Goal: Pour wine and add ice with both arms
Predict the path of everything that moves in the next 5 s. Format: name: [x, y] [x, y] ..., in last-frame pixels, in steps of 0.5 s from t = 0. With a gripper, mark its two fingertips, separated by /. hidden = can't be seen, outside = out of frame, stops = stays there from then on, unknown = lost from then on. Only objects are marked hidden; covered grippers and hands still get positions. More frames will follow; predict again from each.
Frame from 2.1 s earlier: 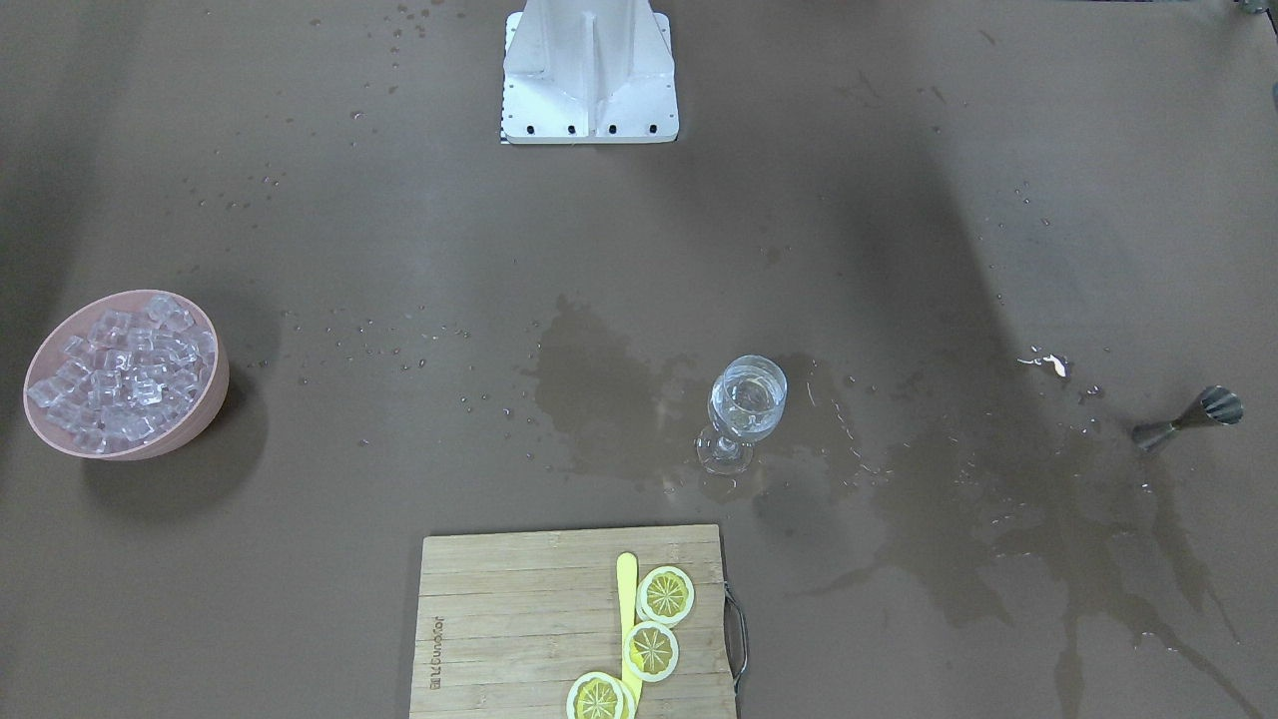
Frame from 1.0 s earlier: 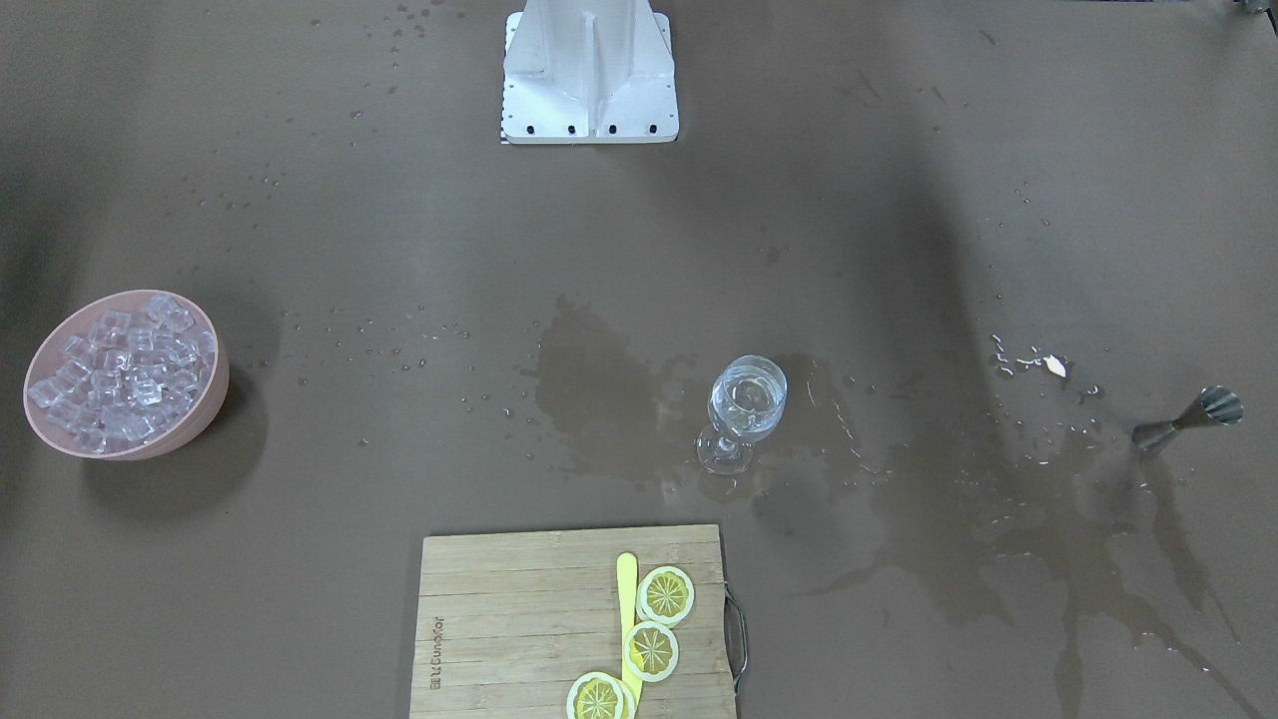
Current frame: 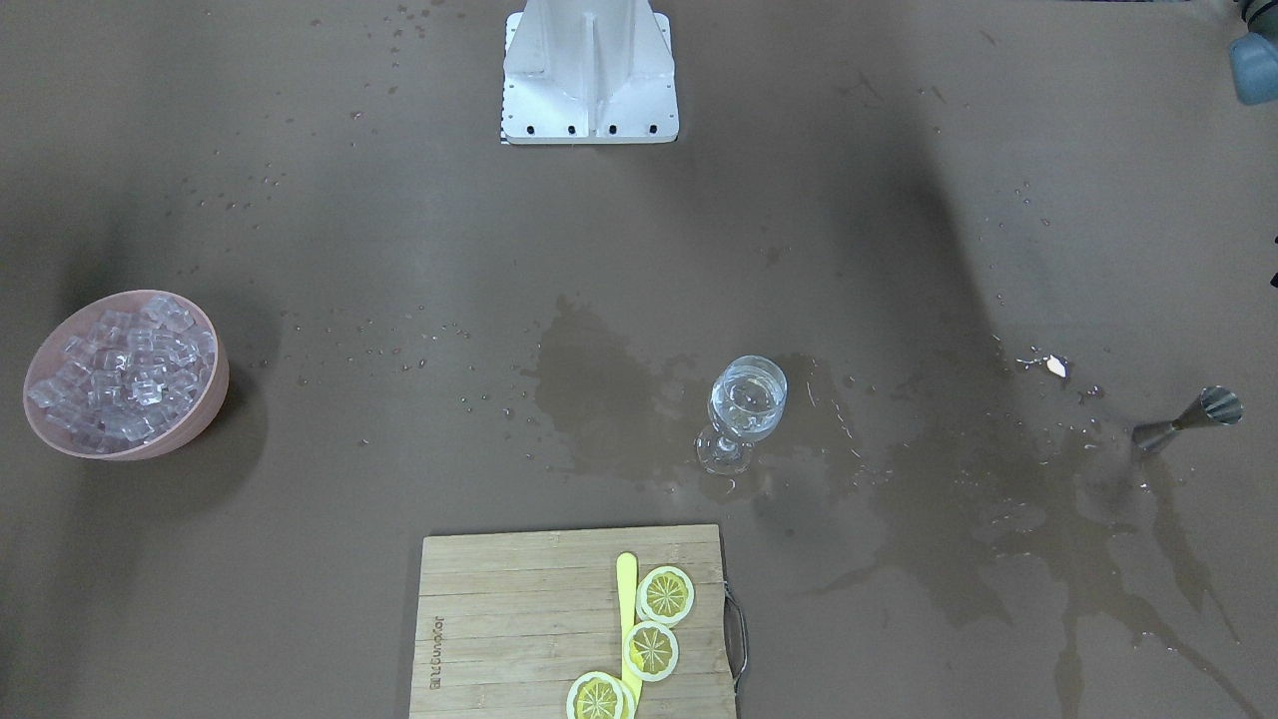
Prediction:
clear ice cube: [144, 391] [144, 391] [144, 391] [143, 392] [141, 393] [140, 394] [134, 396] [104, 402] [74, 407] [48, 411] hidden
robot's left gripper: outside outside/[1237, 356] [1257, 372]/[1189, 377] [1236, 377]/[1167, 384] [1214, 384]/[1147, 390] [1186, 392]/[1121, 398] [1195, 396]/[1130, 403] [1210, 417]/[1147, 425] [1220, 429]/[1159, 437] stops
robot's right gripper: outside [74, 384]/[1, 381] [142, 396]/[78, 395] [175, 395]/[113, 399] [163, 386]/[111, 390] [160, 385]/[121, 388] [161, 387]/[138, 389] [162, 387]/[141, 389] [115, 396]/[93, 398] [63, 406]/[41, 407] [14, 411]/outside

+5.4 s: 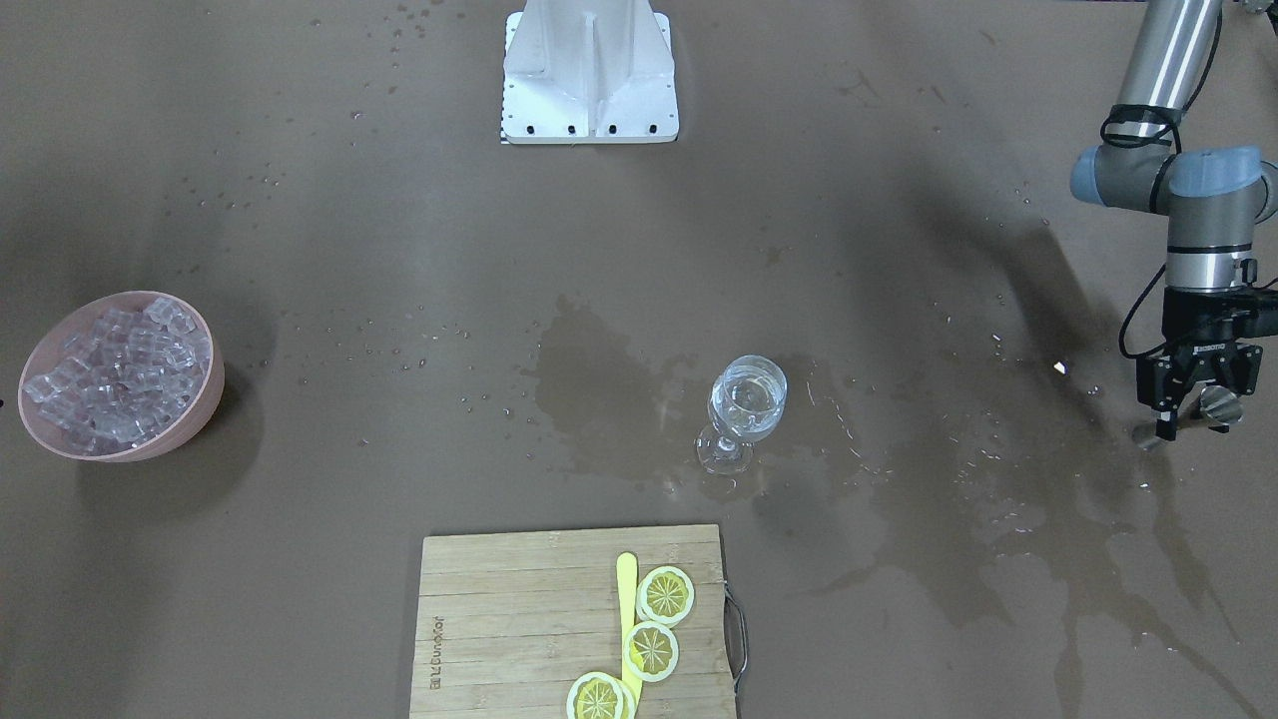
metal jigger: [1192, 415] [1195, 421] [1198, 426] [1201, 433] [1192, 430] [1168, 410] [1144, 391] [1056, 371] [961, 350] [867, 330] [845, 338]
clear ice cube: hidden hidden hidden hidden [6, 433] [11, 433] [16, 433] [111, 423] [215, 411] [318, 399] [384, 381]
robot's left gripper: [1218, 432]/[1166, 440] [1203, 440]/[1176, 444] [1196, 449]/[1180, 452] [1189, 461]/[1172, 462] [1217, 461]/[1199, 462] [1258, 414]/[1238, 417] [1135, 421]/[1111, 423] [980, 416]/[957, 418] [917, 363]/[895, 365] [882, 356]/[861, 360] [864, 362]/[843, 366]
robot's right gripper: outside outside outside outside [41, 419]/[13, 422] [28, 427]/outside [40, 422]/[9, 427] [141, 418]/[109, 424] [263, 413]/[232, 418] [350, 396]/[319, 400] [401, 378]/[371, 381]

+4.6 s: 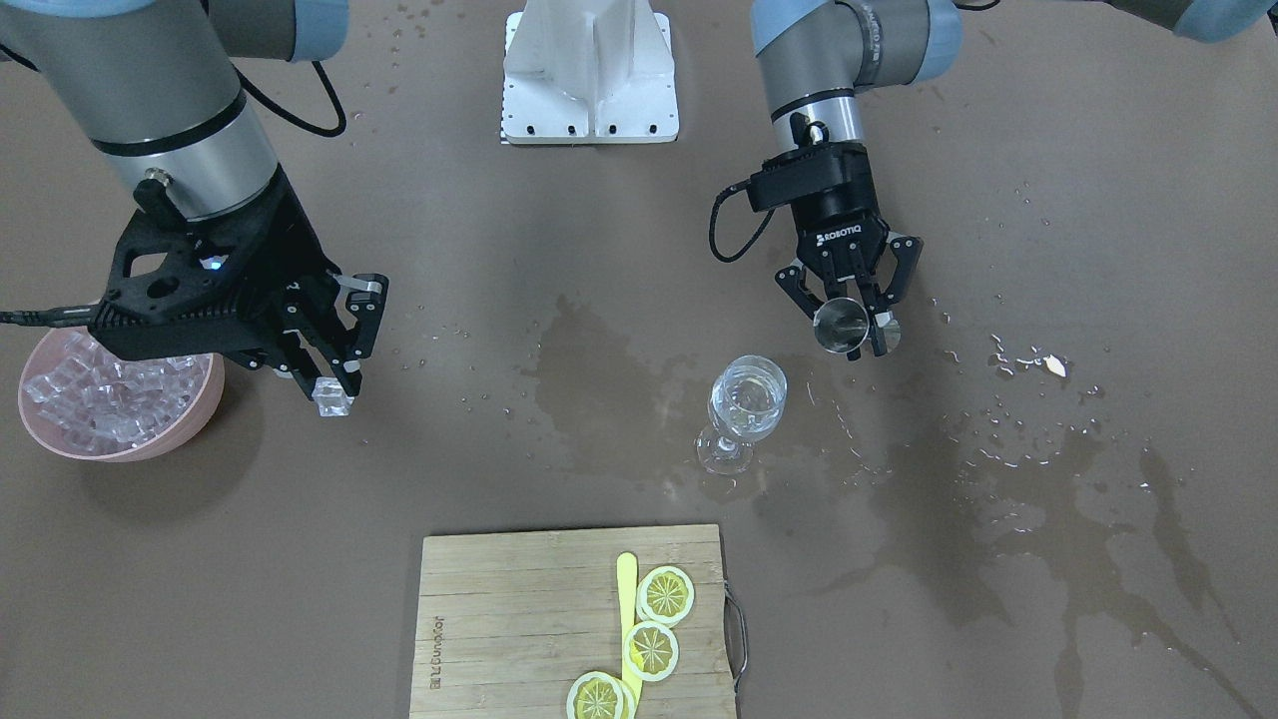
metal jigger: [855, 328] [844, 340] [834, 352] [830, 359] [832, 363] [834, 367] [827, 359] [825, 352] [828, 348] stops
clear ice cube: [332, 397] [392, 378] [452, 359] [499, 351] [534, 353] [568, 355] stops
robot's left gripper: [880, 356]/[859, 360] [860, 365]/[840, 369] [850, 378]/[830, 382] [864, 391]/[845, 394] [867, 395]/[848, 398] [865, 392]/[846, 396] [851, 382]/[833, 386] [852, 374]/[836, 378] [857, 367]/[842, 372] stops
robot's right gripper: [355, 394]/[325, 397] [408, 376]/[378, 379] [472, 358]/[445, 360] [525, 343]/[498, 345] [576, 362]/[550, 364] [593, 355]/[567, 359] stops

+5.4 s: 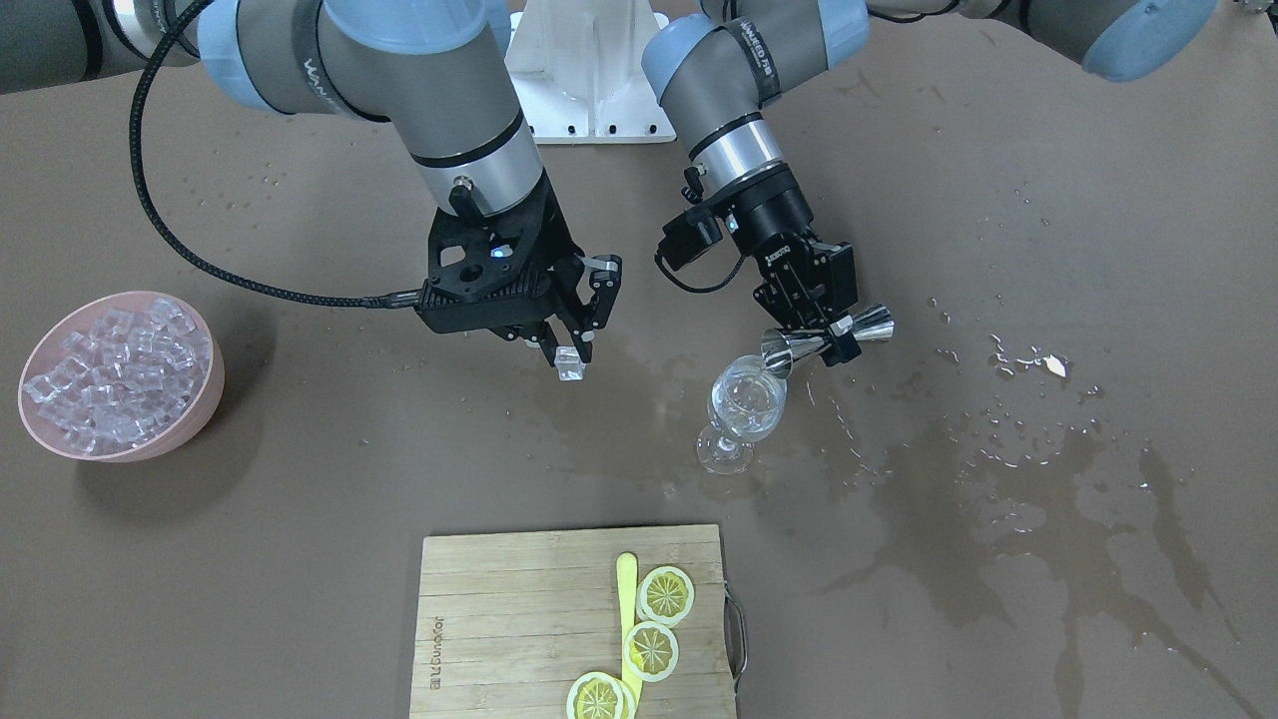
metal jigger: [827, 340] [851, 338] [876, 336] [1031, 387] [1198, 443] hidden hidden hidden hidden [1258, 421] [1245, 424]
clear ice cube: [569, 364] [556, 370] [544, 376] [567, 378] [607, 379] [686, 375] [723, 368] [760, 361] [761, 374] [754, 392] [750, 401]
robot's left gripper: [853, 359]/[840, 362] [857, 342]/[844, 346] [892, 355]/[873, 359] [1003, 401]/[978, 401] [1216, 462]/[1188, 460] outside outside outside outside outside/[1267, 445] [1251, 444]/[1235, 445]
robot's right gripper: [587, 361]/[562, 364] [567, 371]/[542, 373] [561, 373]/[536, 376] [560, 381]/[535, 384] [629, 377]/[603, 379] [714, 372]/[688, 375] [773, 361]/[749, 363] [783, 360]/[759, 362] [775, 375]/[750, 377] [777, 393]/[740, 397] [801, 392]/[709, 402]

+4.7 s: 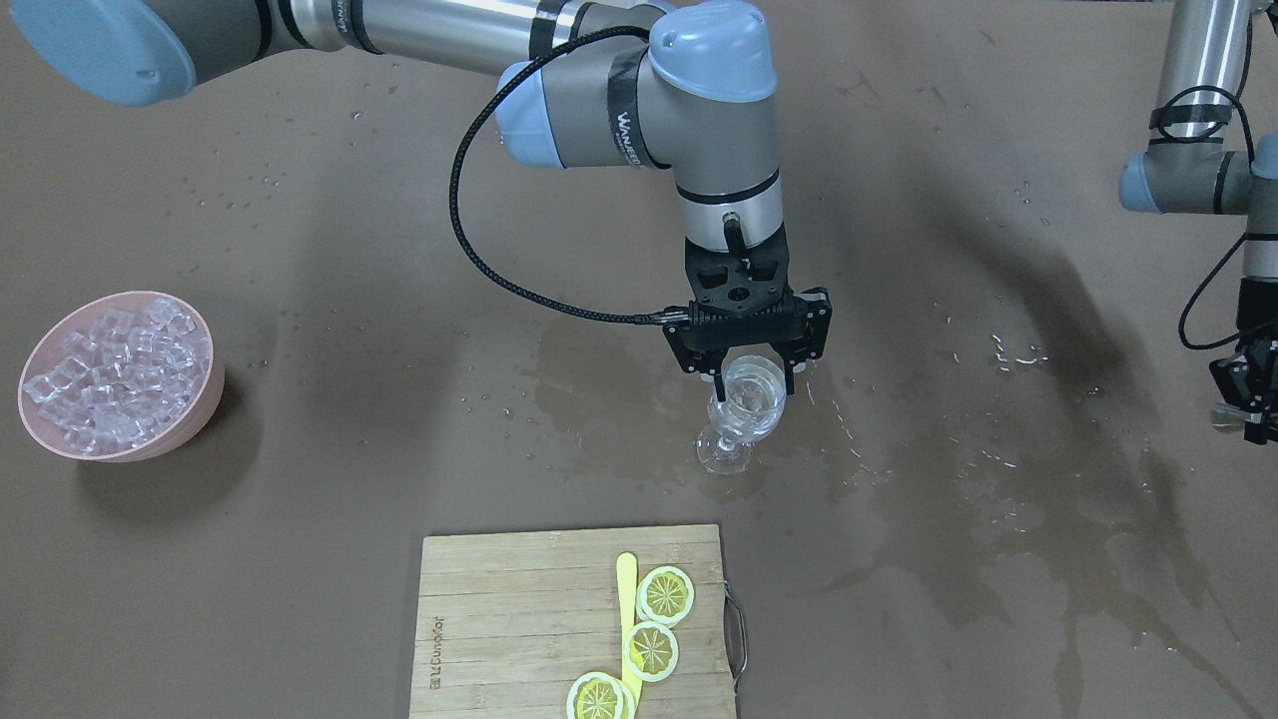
metal jigger: [1258, 421] [1236, 425] [1237, 427] [1232, 424] [1229, 419] [1231, 413] [1226, 410] [1217, 407] [1205, 400] [1193, 394] [1189, 392]
robot's left gripper: [1274, 443]/[1257, 444] [1236, 446]/[1220, 447] [1234, 452]/[1217, 452] [1254, 451]/[1238, 452] [1226, 441]/[1210, 442] [1236, 435]/[1220, 437] [1238, 433]/[1223, 435] [1215, 430]/[1200, 432] [1205, 429]/[1190, 431] [1198, 428]/[1179, 430] [1212, 420]/[1159, 425]
robot's right gripper: [786, 394]/[731, 400] [774, 408]/[676, 421] [511, 498]/[408, 515] [214, 569]/[100, 584] outside outside outside outside outside outside outside

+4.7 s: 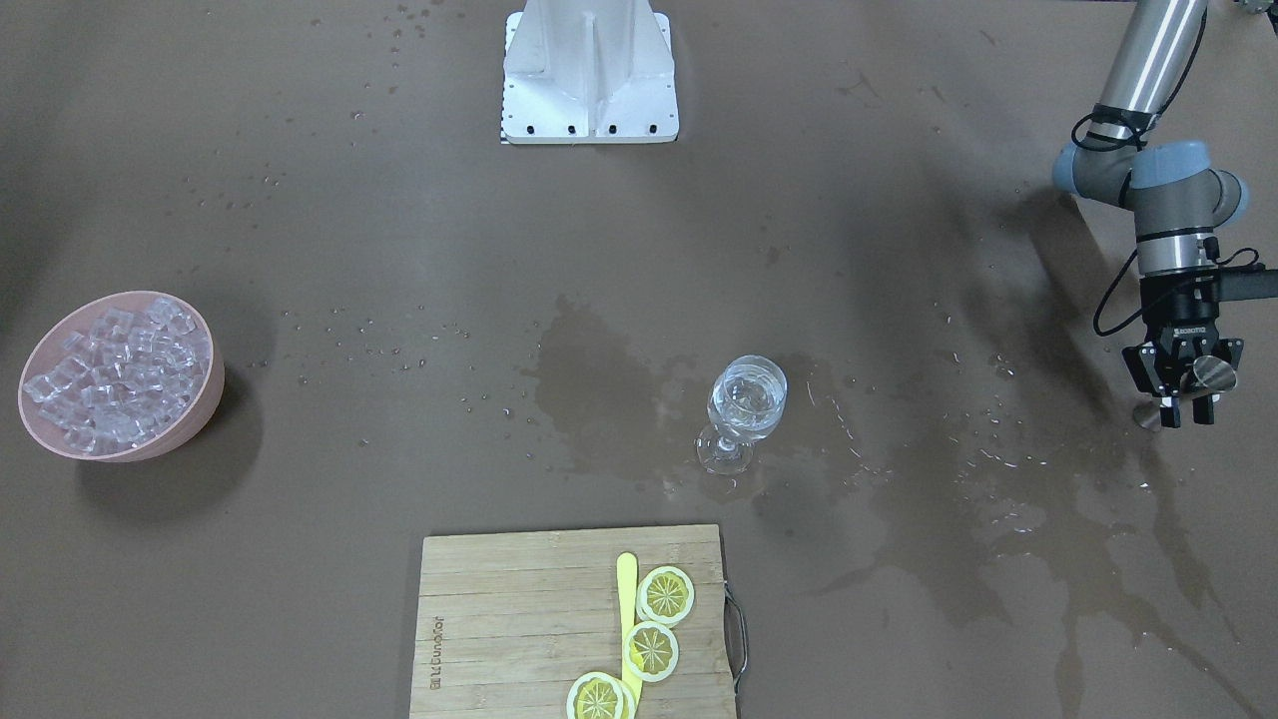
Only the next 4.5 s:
robot's left gripper: [1202, 426]/[1173, 429] [1220, 410]/[1156, 416] [1221, 381]/[1154, 384] [1226, 350]/[1158, 352] [1244, 334]/[1174, 336] outside/[1224, 337] outside outside outside outside

